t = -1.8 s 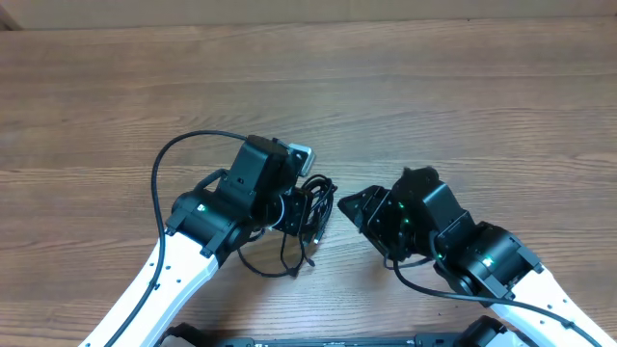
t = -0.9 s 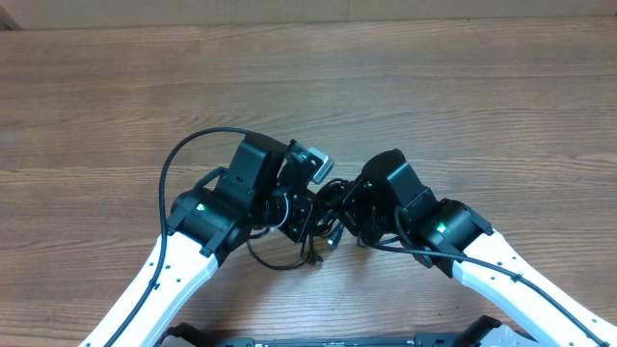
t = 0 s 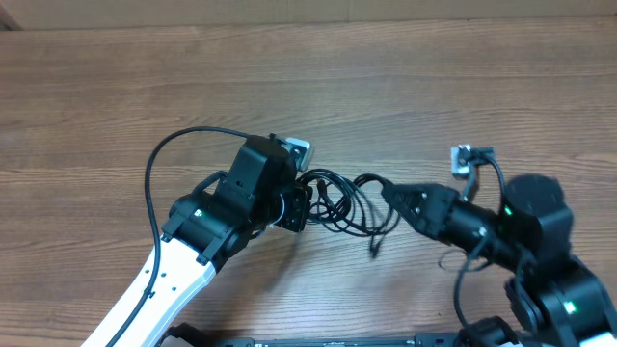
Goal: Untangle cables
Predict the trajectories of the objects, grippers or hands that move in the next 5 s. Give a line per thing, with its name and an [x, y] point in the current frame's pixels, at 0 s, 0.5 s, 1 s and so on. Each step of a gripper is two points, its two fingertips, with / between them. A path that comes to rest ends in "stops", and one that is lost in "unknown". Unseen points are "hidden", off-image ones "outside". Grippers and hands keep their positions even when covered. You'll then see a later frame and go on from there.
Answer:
black cable bundle: [345, 204] [343, 189] [342, 176] [348, 185] [346, 190] [339, 190] [326, 183] [325, 181] [330, 175] stops
robot's left gripper: [305, 194]/[305, 195] [262, 176]/[262, 176] [314, 175]/[314, 175] [325, 180]/[325, 180] [330, 186]/[330, 186] [300, 183]/[300, 183] [281, 178]/[281, 178] [282, 175]/[282, 175] [302, 167]/[303, 167] [311, 172]/[311, 172] [310, 172]/[310, 172]
robot's right gripper: [388, 192]/[388, 192] [406, 228]/[411, 229] [403, 220]/[418, 226] [356, 197]/[364, 202] [340, 180]/[347, 187] [350, 199]/[350, 199] [384, 224]/[384, 224] [381, 206]/[402, 225] [363, 196]/[381, 223] [356, 204]/[356, 204] [350, 188]/[363, 214]

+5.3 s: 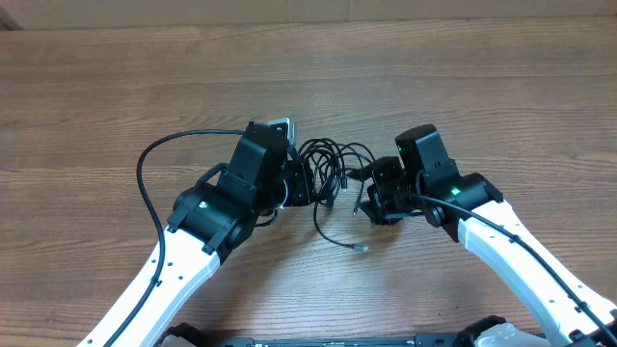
black cable bundle: [331, 177] [331, 175] [333, 184] [330, 187] [342, 187] [349, 185] [331, 203] [336, 202] [324, 192] [315, 184] [317, 184]
robot's left gripper: [309, 173]/[310, 173] [313, 176]/[313, 176] [307, 193]/[307, 193] [304, 183]/[304, 183] [323, 182]/[324, 182] [338, 181]/[338, 181] [288, 207]/[289, 207] [279, 204]/[280, 204] [288, 163]/[288, 163] [275, 168]/[276, 168] [276, 168]/[276, 168]
robot's right gripper: [352, 176]/[361, 202] [350, 138]/[356, 167] [396, 78]/[393, 114] [373, 170]/[386, 204] [365, 181]/[379, 209] [360, 194]/[360, 194] [381, 174]/[381, 174] [442, 200]/[442, 200] [453, 212]/[453, 212] [435, 185]/[444, 205] [407, 167]/[416, 191]

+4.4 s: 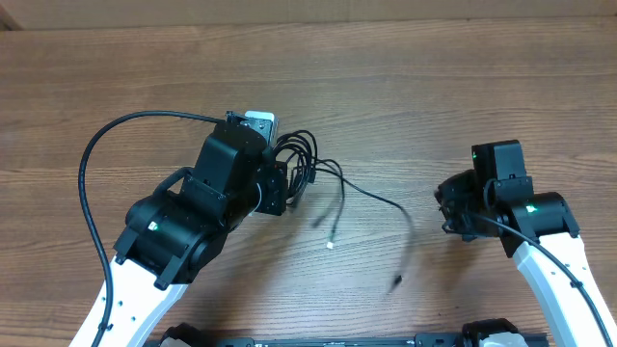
black cable bundle: [314, 184] [317, 184] [322, 184] [322, 181] [336, 203] [345, 205] [326, 187] [332, 192] [317, 196] [323, 200] [332, 208]
robot's left gripper: [276, 168]/[276, 168] [275, 168]/[276, 168] [296, 164]/[296, 164] [290, 164]/[291, 164] [306, 184]/[306, 184] [317, 187]/[317, 187] [299, 169]/[300, 169] [309, 175]/[309, 175] [291, 176]/[291, 176] [305, 186]/[306, 186] [316, 203]/[316, 204]
robot's right gripper: [440, 194]/[446, 207] [408, 163]/[418, 188] [405, 197]/[406, 198] [420, 216]/[428, 225] [402, 215]/[424, 225] [388, 207]/[409, 209] [355, 212]/[378, 214] [349, 195]/[383, 198] [335, 188]/[370, 184] [325, 184]/[364, 178] [350, 131]/[398, 129]

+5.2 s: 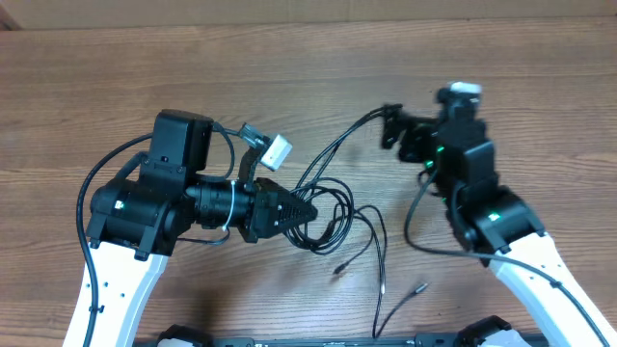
black cable bundle: [335, 211] [332, 210] [306, 200] [298, 199] [296, 201] [291, 201] [283, 205] [281, 205] [282, 201] [282, 198] [282, 196]
robot's left gripper: [316, 213]/[316, 214] [313, 200]/[313, 200] [278, 179]/[279, 179] [273, 178]/[273, 178] [273, 181]/[273, 181] [271, 181]/[271, 181] [268, 180]/[268, 179] [265, 175]/[266, 175] [267, 177]/[267, 177] [259, 179]/[259, 178] [262, 179]/[262, 178]
robot's right gripper: [394, 107]/[444, 115] [383, 148]/[428, 153] [353, 186]/[386, 187] [316, 209]/[341, 219] [310, 199]/[334, 223] [289, 205]/[312, 226] [284, 205]/[306, 228] [273, 216]/[298, 239] [273, 206]/[298, 231] [273, 202]/[301, 231] [274, 201]/[302, 230]

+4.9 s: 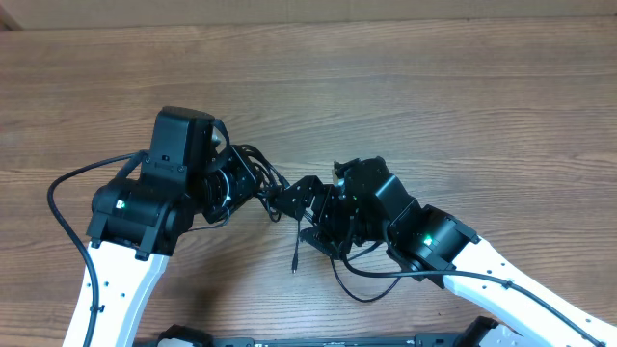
black cable bundle: [282, 196] [282, 196] [281, 196] [281, 195] [282, 192] [285, 189] [281, 197] [276, 202] [273, 205] [276, 189] [276, 191]
robot's left gripper: [261, 178]/[262, 178] [262, 181]/[263, 181] [263, 181]/[263, 181] [265, 182]/[265, 182] [274, 185]/[274, 185] [280, 185]/[280, 185] [274, 180]/[274, 180] [271, 179]/[271, 179] [272, 175]/[273, 175] [275, 158]/[275, 158] [277, 158]/[277, 158]
robot's right gripper: [274, 201]/[302, 230] [274, 201]/[302, 231] [273, 201]/[302, 231] [273, 201]/[301, 231] [277, 192]/[303, 226] [283, 182]/[305, 216] [281, 216]/[284, 219] [275, 218]/[283, 224] [270, 210]/[286, 232] [283, 195]/[297, 220] [274, 193]/[288, 220]

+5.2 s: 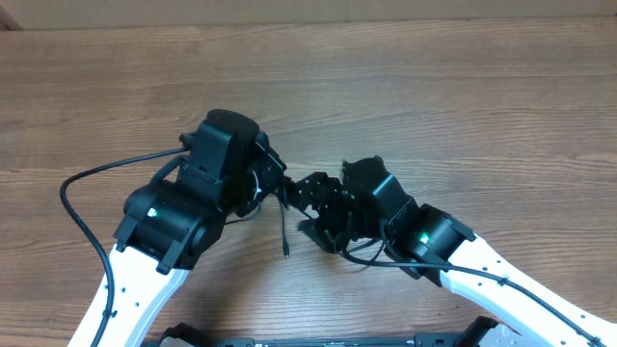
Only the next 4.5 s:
black cable bundle: [276, 192] [279, 201] [282, 205] [289, 217] [295, 228] [298, 230] [298, 230] [298, 231] [299, 235] [299, 240]
robot's left gripper: [277, 162]/[277, 162] [273, 171]/[274, 171] [280, 178]/[280, 177] [275, 193]/[276, 193] [281, 215]/[282, 215] [282, 216]/[282, 215] [282, 215]/[282, 215] [283, 216]/[283, 216] [287, 223]/[288, 215] [270, 209]/[271, 209]
robot's right gripper: [283, 196]/[302, 223] [287, 205]/[321, 216] [286, 211]/[322, 211] [333, 249]/[357, 219] [302, 248]/[315, 224] [297, 254]/[305, 229] [292, 249]/[300, 219] [288, 246]/[296, 221] [290, 246]/[290, 246] [295, 257]/[295, 257]

